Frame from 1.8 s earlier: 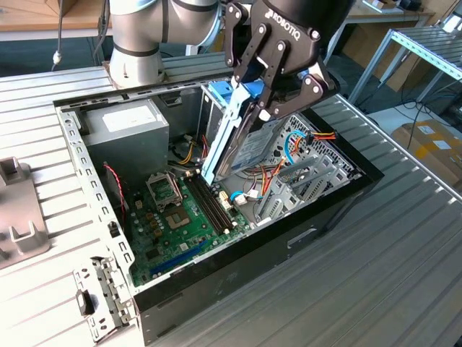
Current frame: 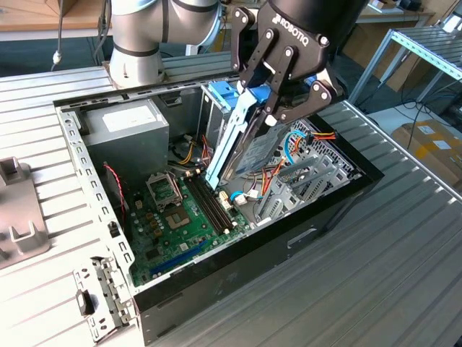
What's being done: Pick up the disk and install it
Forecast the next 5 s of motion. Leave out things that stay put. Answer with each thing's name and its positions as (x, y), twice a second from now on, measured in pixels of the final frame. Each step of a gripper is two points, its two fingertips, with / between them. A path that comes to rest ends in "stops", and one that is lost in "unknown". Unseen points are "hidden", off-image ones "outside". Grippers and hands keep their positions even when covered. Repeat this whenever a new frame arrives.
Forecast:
hard disk in blue caddy: (261, 132) (265, 134) (267, 135) (269, 136) (270, 137) (271, 138) (272, 139) (273, 140) (274, 142) stops
gripper: (246, 116)/(260, 133) (251, 118)/(266, 135) (252, 119)/(267, 135) (253, 120)/(268, 136) (254, 120)/(269, 137) (255, 121)/(270, 138) (256, 122)/(271, 139) (257, 123)/(272, 140) (258, 124)/(273, 141) stops

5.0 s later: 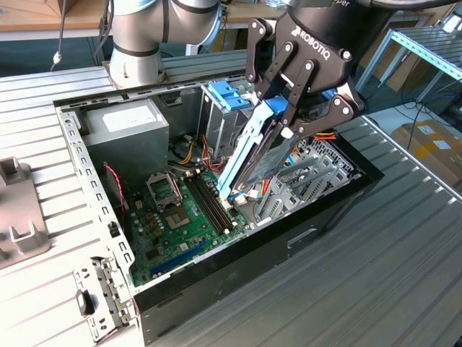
hard disk in blue caddy: (276, 144) (277, 145) (278, 146) (279, 147) (280, 147) (281, 148) (282, 149) (283, 150) (284, 152) stops
gripper: (260, 127)/(275, 144) (261, 127)/(276, 144) (262, 128)/(277, 145) (263, 129)/(278, 146) (264, 130)/(279, 147) (265, 131)/(280, 149) (266, 132)/(281, 150) (267, 134)/(283, 151) (268, 135)/(284, 153) stops

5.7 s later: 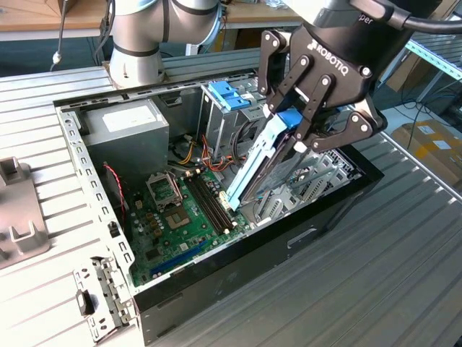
hard disk in blue caddy: (287, 155) (288, 156) (289, 157) (289, 158) (290, 159) (291, 160) (293, 162) (293, 162) stops
gripper: (271, 138)/(287, 156) (272, 139)/(288, 157) (272, 140)/(288, 158) (273, 141)/(289, 159) (274, 142)/(290, 160) (275, 143)/(291, 161) (276, 144)/(292, 162) (277, 145)/(293, 163) stops

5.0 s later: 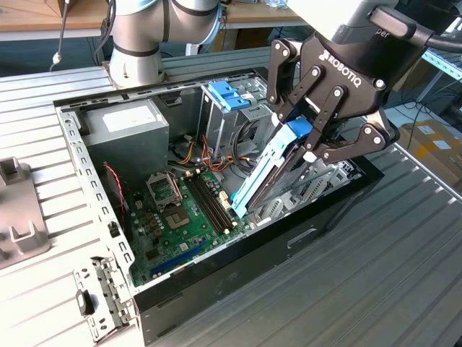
hard disk in blue caddy: (295, 164) (296, 164) (298, 164) (300, 163) (304, 160) (307, 157) (311, 154) (314, 151) (317, 149) (320, 147) (322, 145)
gripper: (279, 146)/(295, 164) (280, 147)/(296, 165) (281, 146)/(297, 164) (284, 145)/(300, 163) (289, 143)/(305, 161) (292, 137)/(308, 154) (296, 135)/(312, 152) (299, 134)/(314, 151) (302, 133)/(316, 150) (306, 132)/(320, 149) (311, 130)/(324, 147)

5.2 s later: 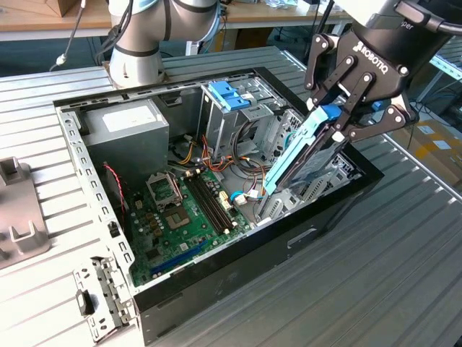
hard disk in blue caddy: (323, 144) (328, 140) (333, 135) (339, 130) (340, 132) (340, 133) (339, 135) (339, 136) (338, 138) stops
gripper: (310, 128)/(323, 144) (313, 123)/(327, 139) (318, 119)/(331, 134) (325, 115)/(338, 130) (328, 116)/(341, 130) (328, 118)/(340, 132) (327, 120)/(339, 134) (326, 122)/(339, 137) (326, 124)/(338, 138) stops

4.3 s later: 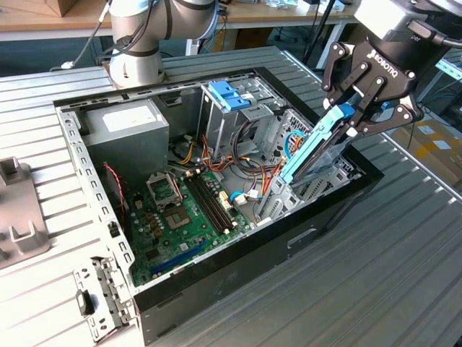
hard disk in blue caddy: (338, 139) (337, 140) (336, 141) (335, 142) (334, 144) (333, 145) (332, 146) (330, 149) (327, 151) (325, 153) (321, 157)
gripper: (325, 125)/(338, 139) (325, 127)/(337, 141) (324, 128)/(336, 143) (323, 130)/(335, 144) (322, 131)/(334, 145) (321, 133)/(333, 147) (321, 134)/(332, 149) (320, 136)/(331, 150) stops

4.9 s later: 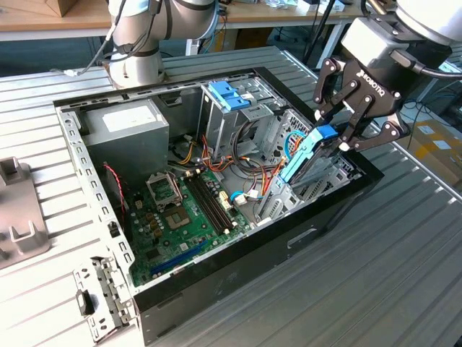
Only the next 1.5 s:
hard disk in blue caddy: (323, 155) (314, 165) (306, 175) (298, 185)
gripper: (318, 135)/(332, 153) (319, 133)/(334, 151) (323, 126)/(338, 144) (325, 120)/(341, 139)

